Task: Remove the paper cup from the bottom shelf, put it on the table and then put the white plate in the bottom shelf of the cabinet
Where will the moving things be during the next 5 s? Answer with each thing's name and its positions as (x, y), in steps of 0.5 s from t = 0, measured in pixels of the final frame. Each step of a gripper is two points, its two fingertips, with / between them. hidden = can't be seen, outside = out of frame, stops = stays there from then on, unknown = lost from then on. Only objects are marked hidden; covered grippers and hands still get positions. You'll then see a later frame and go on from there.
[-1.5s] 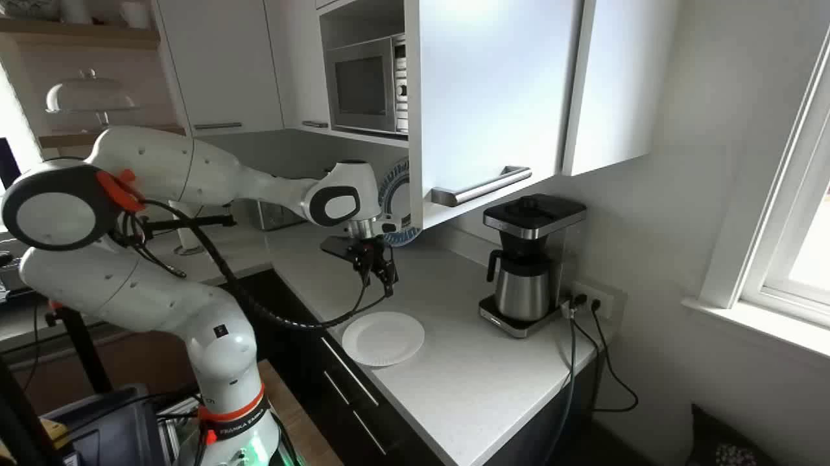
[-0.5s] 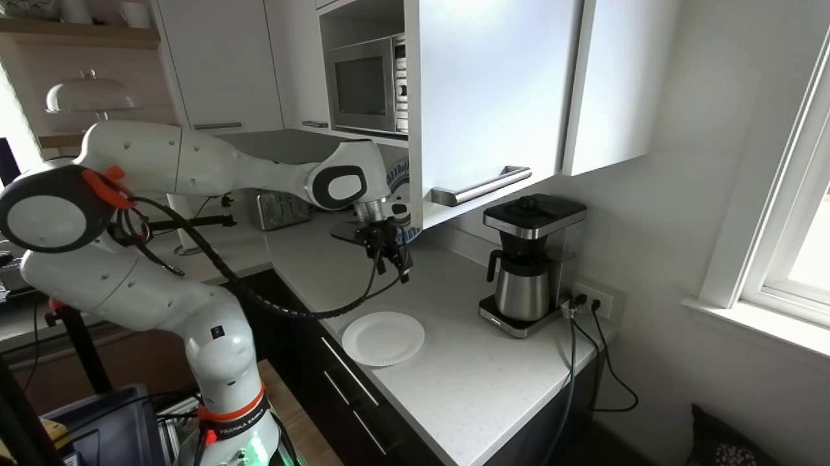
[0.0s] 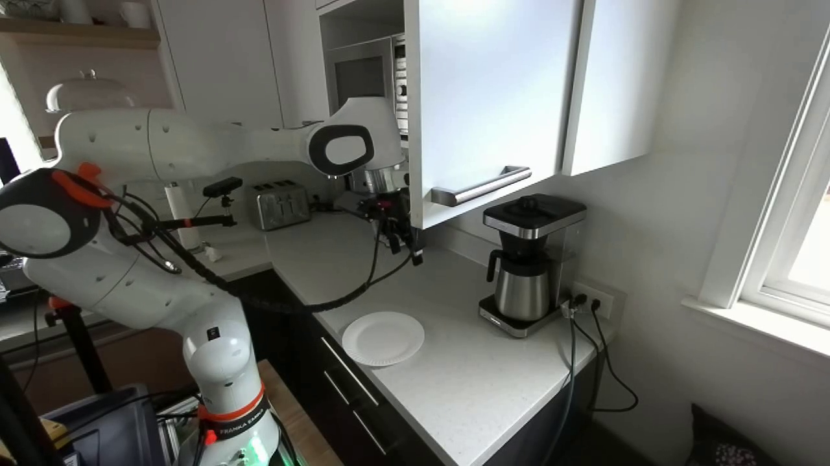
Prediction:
gripper: (419, 265)/(399, 255) (421, 261)/(401, 250) (442, 215)/(421, 207) (439, 182)/(423, 174) (451, 144)/(440, 136) (482, 98)/(470, 87) (492, 91)/(481, 73) (492, 96)/(483, 77) (489, 106)/(484, 95) (489, 114)/(488, 111) (496, 105)/(496, 105)

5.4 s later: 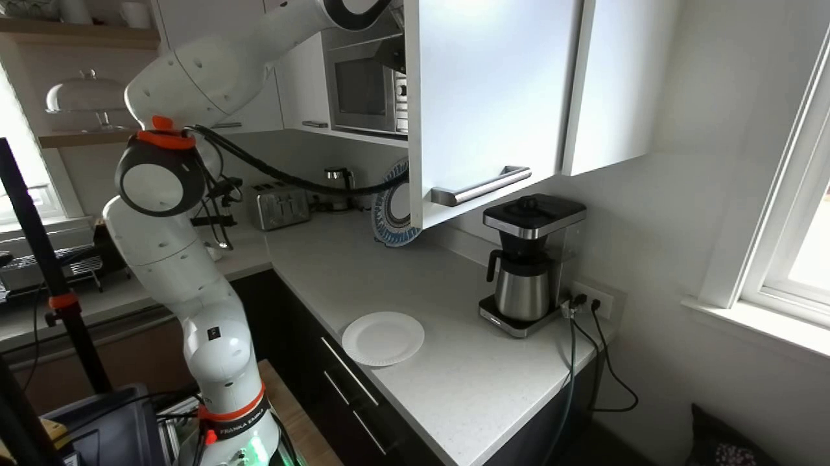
patterned paper cup: hidden hidden (393, 157) (389, 161) (376, 175) (363, 200) (356, 226) (351, 243) (351, 245) (348, 256) (343, 272)
gripper: (472, 106)/(471, 106) (433, 121)/(433, 121) (409, 158)/(408, 157) (407, 163)/(406, 163) (388, 172)/(387, 172) (376, 201)/(375, 201) (369, 228)/(369, 227) (365, 243)/(364, 243) (365, 241)/(365, 241) (361, 253)/(361, 253) (355, 272)/(355, 272)

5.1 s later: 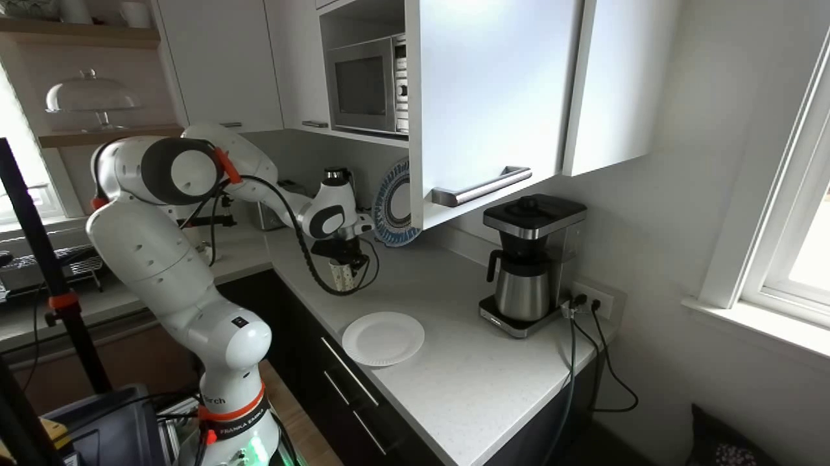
gripper: (355, 275)/(354, 275) (356, 281)/(351, 279) (370, 270)/(353, 265) (388, 253)/(366, 247) (393, 261)/(373, 251) (395, 267)/(375, 255) (400, 309)/(383, 289) (397, 342)/(381, 315) (387, 359)/(373, 328) (384, 374)/(373, 340) (384, 372)/(377, 338)

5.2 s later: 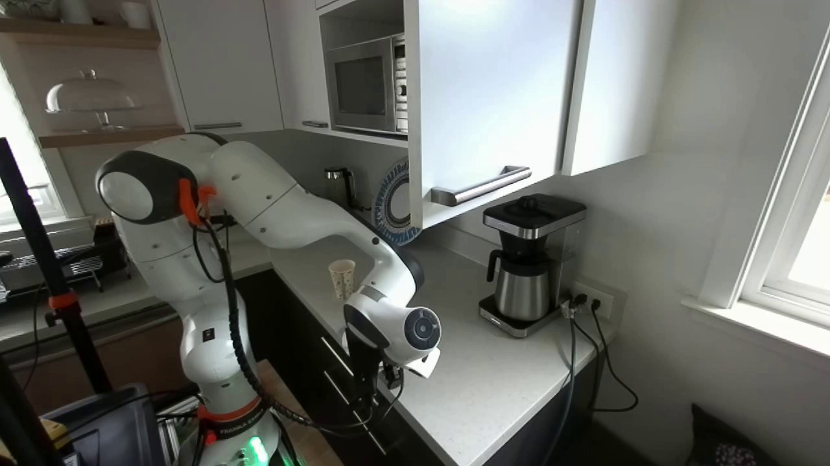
white plate: (383, 338) (383, 338) (394, 323) (407, 307) (419, 291) (425, 272) (429, 262) (437, 248) (441, 227) (436, 206) (428, 192)
gripper: (384, 372)/(377, 338) (384, 362)/(379, 341) (385, 354)/(384, 352) (399, 339)/(399, 338) (412, 309)/(412, 308) (418, 289)/(418, 289) (418, 280)/(418, 279) (426, 268)/(426, 267) (432, 251)/(431, 251) (425, 235)/(425, 235) (427, 222)/(427, 221)

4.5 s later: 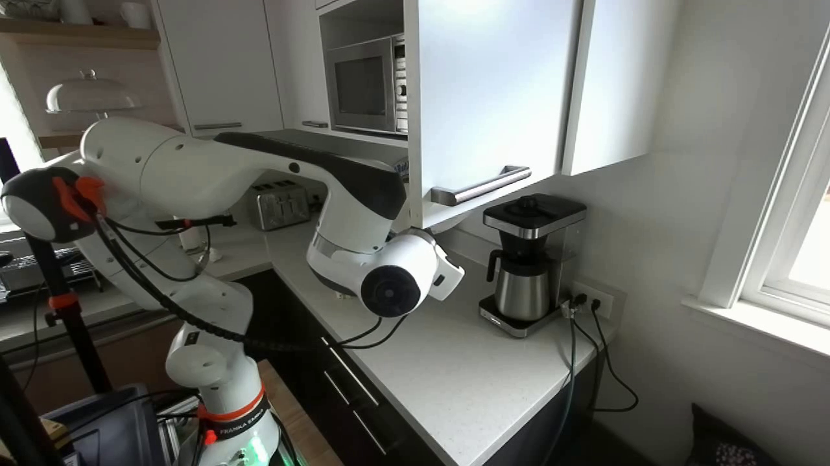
white plate: (436, 205) (427, 191) (425, 182) (427, 171) hidden hidden hidden hidden hidden hidden hidden
gripper: (426, 235)/(426, 234) (427, 221)/(427, 220) (427, 204)/(427, 204) (428, 192)/(428, 191) (444, 179)/(444, 178) (473, 171)/(473, 171) (480, 159)/(480, 158) (480, 162)/(479, 141) (484, 143)/(484, 134) (490, 142)/(488, 115) (495, 146)/(493, 103)

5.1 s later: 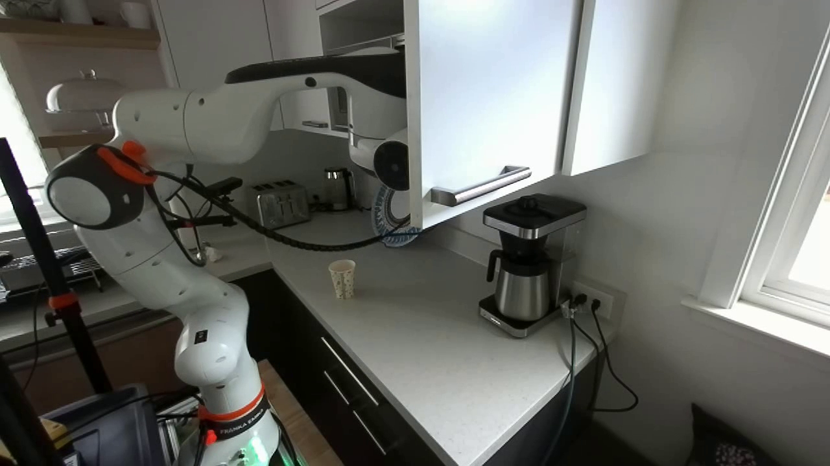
gripper: (496, 143)/(493, 100) (506, 140)/(503, 98) (514, 142)/(510, 99) (514, 133)/(509, 91) (514, 137)/(508, 95) (508, 130)/(500, 86) (500, 130)/(491, 86) (505, 134)/(499, 92) (506, 132)/(503, 89) (504, 140)/(505, 97) (500, 134)/(499, 88)

